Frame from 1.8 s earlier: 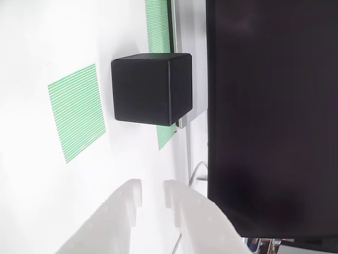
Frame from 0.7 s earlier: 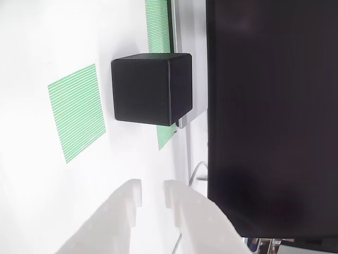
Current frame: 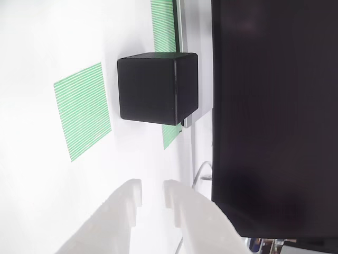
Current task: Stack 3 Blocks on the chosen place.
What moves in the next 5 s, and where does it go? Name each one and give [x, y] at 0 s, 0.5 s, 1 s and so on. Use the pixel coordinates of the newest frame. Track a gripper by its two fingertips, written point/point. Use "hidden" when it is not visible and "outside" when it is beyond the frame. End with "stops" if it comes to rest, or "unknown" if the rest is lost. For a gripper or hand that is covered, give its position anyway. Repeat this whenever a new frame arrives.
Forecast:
black cube: [158, 87] [165, 63] [185, 44] [197, 41] [184, 95] [191, 120] [198, 140] [206, 161] [204, 159] stops
white gripper: [139, 180]/[165, 181] [139, 180]/[164, 181] [139, 180]/[173, 180] [139, 180]/[195, 178] [139, 180]/[263, 176] [139, 180]/[282, 178] [139, 180]/[282, 178] [138, 179]/[282, 178] [136, 179]/[278, 177] stops

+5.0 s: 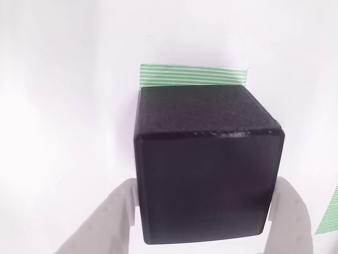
black cube: [204, 159] [206, 160] [196, 157] [154, 202] hidden hidden hidden [140, 128] [157, 122] [174, 116] [191, 110]
smooth black cube: hidden hidden hidden [226, 110] [229, 149] [217, 177] [208, 177] stops
white gripper: [136, 179]/[278, 177] [138, 179]/[281, 178] [139, 179]/[296, 180] [139, 179]/[319, 184] [139, 179]/[326, 185] [137, 179]/[305, 181] [134, 179]/[288, 178] [134, 179]/[285, 178] stops

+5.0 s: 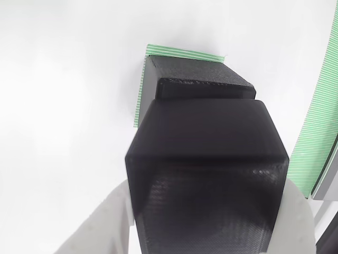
black cube: [191, 110] [195, 110] [200, 111] [207, 116] [196, 113] [181, 140] [95, 230] [33, 251] hidden hidden hidden
smooth black cube: [207, 175] [208, 175] [209, 176] [215, 181] [214, 175] [193, 195] hidden hidden hidden hidden hidden
textured black cube: hidden hidden hidden hidden hidden hidden [262, 1] [227, 25] [218, 82] [219, 147] [210, 161]
white gripper: [134, 179]/[285, 178] [135, 179]/[285, 178] [135, 179]/[286, 178] [138, 179]/[300, 179] [139, 179]/[303, 180] [139, 179]/[304, 180] [139, 179]/[319, 183] [139, 179]/[327, 185] [139, 179]/[329, 185] [139, 178]/[329, 185] [136, 178]/[296, 178]

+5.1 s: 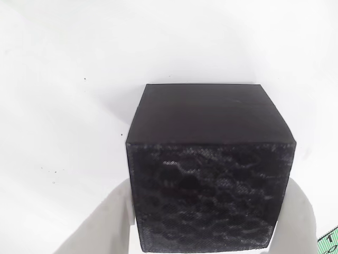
smooth black cube: hidden hidden hidden [5, 71] [69, 31] [142, 3] [186, 6] [216, 5] [234, 7] [226, 10] [217, 11]
textured black cube: [209, 163] [206, 161] [207, 161] [207, 160] [207, 161] [207, 161] [207, 158] [206, 148] stops

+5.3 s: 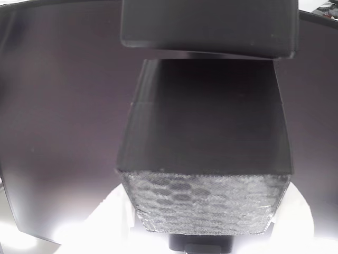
black cube: hidden hidden hidden hidden hidden hidden hidden hidden hidden [49, 143] [98, 127]
smooth black cube: [210, 11] [244, 37] [242, 48] [240, 48] [243, 24] hidden hidden hidden [36, 159] [108, 143] [164, 129]
textured black cube: [206, 148] [208, 161] [210, 170] [216, 167] [222, 140] [164, 84] [68, 29] [20, 59] [102, 177] [187, 158] [248, 147]
white gripper: [133, 178]/[284, 178] [134, 178]/[283, 177] [136, 178]/[284, 178] [138, 179]/[303, 181] [139, 180]/[315, 183] [139, 180]/[276, 179] [140, 179]/[212, 176] [140, 179]/[164, 180] stops

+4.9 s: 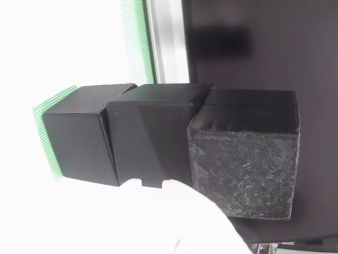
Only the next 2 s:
black cube: [96, 131] [106, 113] stops
smooth black cube: [161, 133] [173, 116] stops
textured black cube: [245, 151] [259, 133] stops

